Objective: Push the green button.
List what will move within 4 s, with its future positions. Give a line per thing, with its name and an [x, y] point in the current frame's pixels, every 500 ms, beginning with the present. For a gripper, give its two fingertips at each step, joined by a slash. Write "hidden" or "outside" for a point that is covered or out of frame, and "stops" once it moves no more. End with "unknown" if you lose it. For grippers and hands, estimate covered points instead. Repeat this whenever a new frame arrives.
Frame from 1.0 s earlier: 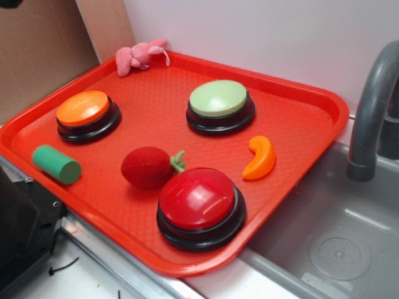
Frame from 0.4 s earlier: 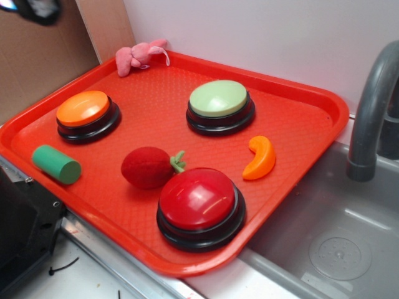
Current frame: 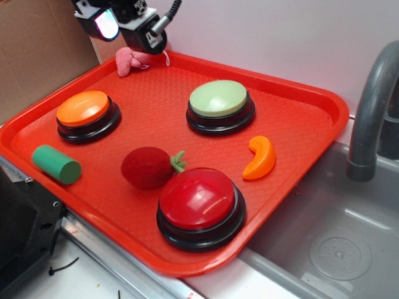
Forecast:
robot's right gripper: [118, 38]/[155, 46] [119, 39]/[157, 47] [198, 55]/[233, 67] [212, 77]/[245, 90] [214, 84]/[246, 99] [205, 71]/[238, 87] [204, 49]/[237, 61] [193, 44]/[227, 57] [188, 37]/[223, 51]

